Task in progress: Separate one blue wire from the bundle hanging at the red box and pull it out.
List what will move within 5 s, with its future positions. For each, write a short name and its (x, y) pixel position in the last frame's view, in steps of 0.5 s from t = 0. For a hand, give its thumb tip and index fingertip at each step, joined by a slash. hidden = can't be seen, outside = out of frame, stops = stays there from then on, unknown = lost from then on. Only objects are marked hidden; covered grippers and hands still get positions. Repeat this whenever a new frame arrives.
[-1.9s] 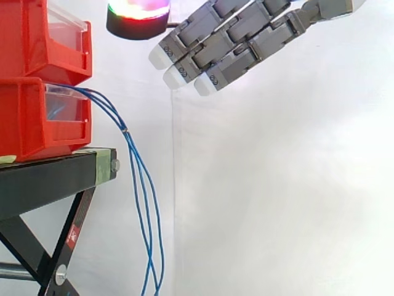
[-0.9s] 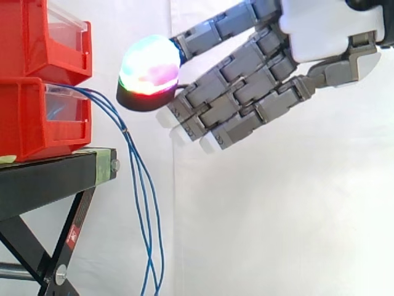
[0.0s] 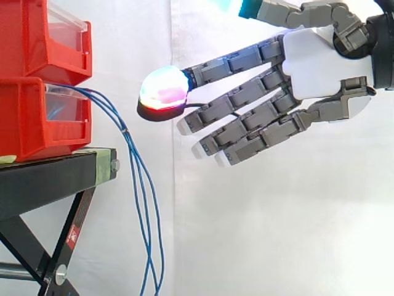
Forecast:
five-fingered robot hand: (212, 0)/(148, 94) (236, 43)/(183, 130) (231, 86)/(184, 159) (171, 123)/(130, 184) (150, 106)/(110, 173) (130, 107)/(97, 165) (113, 106)/(87, 156) (113, 98)/(86, 145) (117, 107)/(93, 151) (120, 114)/(102, 156) (119, 106)/(99, 147)

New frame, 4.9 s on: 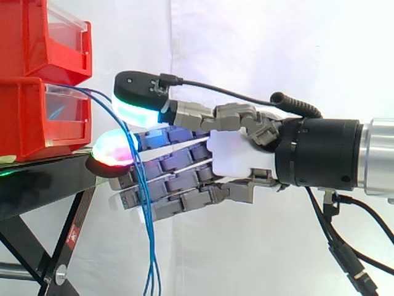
blue wire: (144, 182) (150, 179) (154, 178) (158, 177) (162, 175) (162, 176) (178, 181) (190, 179) (181, 180) (195, 183) (199, 178)
blue wire: (146, 182) (153, 179) (161, 178) (169, 177) (175, 175) (177, 175) (194, 179) (204, 177) (188, 179) (197, 181) (203, 178)
blue wire: (141, 182) (144, 179) (148, 178) (152, 177) (155, 175) (156, 176) (150, 180) (151, 178) (158, 178) (164, 177) (162, 176)
five-fingered robot hand: (119, 109)/(99, 150) (118, 97)/(96, 134) (118, 93)/(95, 125) (119, 88)/(95, 115) (119, 83)/(94, 106) (118, 80)/(91, 105) (116, 85)/(89, 111) (117, 81)/(89, 108) (119, 77)/(92, 104) (119, 77)/(92, 102) (120, 68)/(91, 95)

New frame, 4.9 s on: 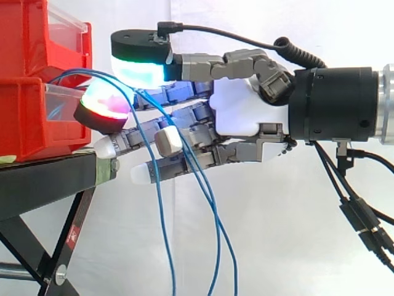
blue wire: (199, 179) (196, 173) (214, 171) (232, 172) (246, 163) (261, 151) (267, 148) stops
blue wire: (205, 178) (195, 176) (214, 173) (237, 172) (251, 163) (265, 151) (270, 148) (272, 148) (270, 148) stops
blue wire: (158, 176) (181, 172) (227, 170) (208, 171) (195, 165) (215, 158) (223, 157) stops
five-fingered robot hand: (119, 70)/(91, 97) (121, 63)/(92, 87) (124, 64)/(94, 88) (126, 68)/(95, 93) (134, 56)/(106, 82) (146, 46)/(121, 74) (152, 47)/(127, 75) (152, 50)/(128, 76) (153, 50)/(129, 76) (153, 43)/(129, 76) (152, 43)/(131, 75)

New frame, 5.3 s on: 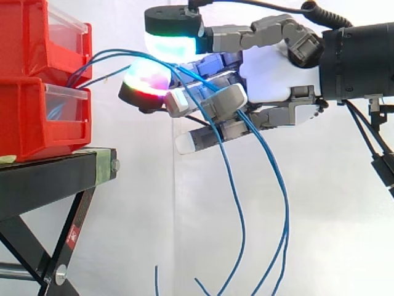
blue wire: (267, 150) (260, 150) (263, 150) (264, 150) (265, 150) (265, 150) (264, 150) (264, 150) (260, 151) (255, 153) (253, 153)
blue wire: (269, 150) (263, 150) (267, 150) (268, 150) (268, 150) (268, 150) (268, 150) (267, 150) (263, 151) (259, 153) (256, 153)
blue wire: (225, 157) (195, 159) (215, 157) (212, 157) (212, 157) (212, 157) (213, 157) (214, 157) (212, 157) (210, 159) (192, 163)
five-fingered robot hand: (152, 47)/(132, 74) (155, 57)/(133, 75) (153, 38)/(134, 75) (152, 38)/(133, 75) (152, 44)/(133, 75) (152, 44)/(134, 76) (152, 42)/(134, 76) (152, 46)/(135, 76) (153, 50)/(135, 77) (153, 54)/(135, 78) (153, 47)/(135, 78)

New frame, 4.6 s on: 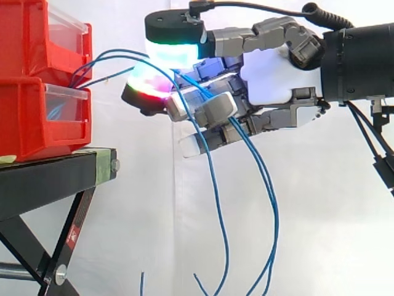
blue wire: (258, 153) (256, 153) (254, 154) (253, 154) (253, 155) (253, 155) (256, 155) (261, 154) (265, 152) (263, 153) (271, 152)
blue wire: (210, 159) (187, 164) (164, 168) (151, 171) (151, 171) (151, 171) (152, 171) (155, 171) (159, 171) stops
five-fingered robot hand: (153, 54)/(135, 78) (153, 45)/(135, 78) (153, 37)/(134, 77) (154, 33)/(135, 77) (155, 40)/(137, 80) (156, 50)/(140, 84) (156, 56)/(142, 86) (158, 65)/(144, 86) (159, 73)/(144, 86) (157, 60)/(144, 87) (162, 65)/(149, 89)

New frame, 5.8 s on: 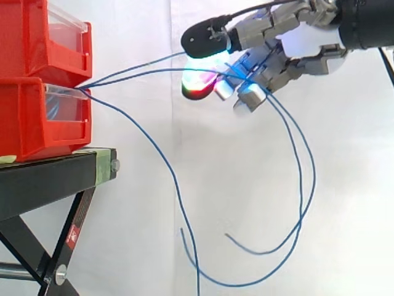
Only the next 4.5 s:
blue wire: (286, 123) (294, 112) (303, 101) (301, 97) (297, 99) (310, 107) (310, 107) (312, 109) (313, 116) (321, 119)
blue wire: (297, 127) (227, 150) (156, 173) (125, 182) stops
blue wire: (171, 168) (153, 174) (135, 180) (127, 182) stops
five-fingered robot hand: (191, 59)/(188, 77) (200, 58)/(200, 71) (209, 57)/(212, 65) (210, 53)/(214, 65) (208, 49)/(210, 66) (207, 47)/(211, 69) (208, 47)/(211, 69) (207, 45)/(207, 66) (205, 40)/(201, 66) (204, 36)/(199, 68)

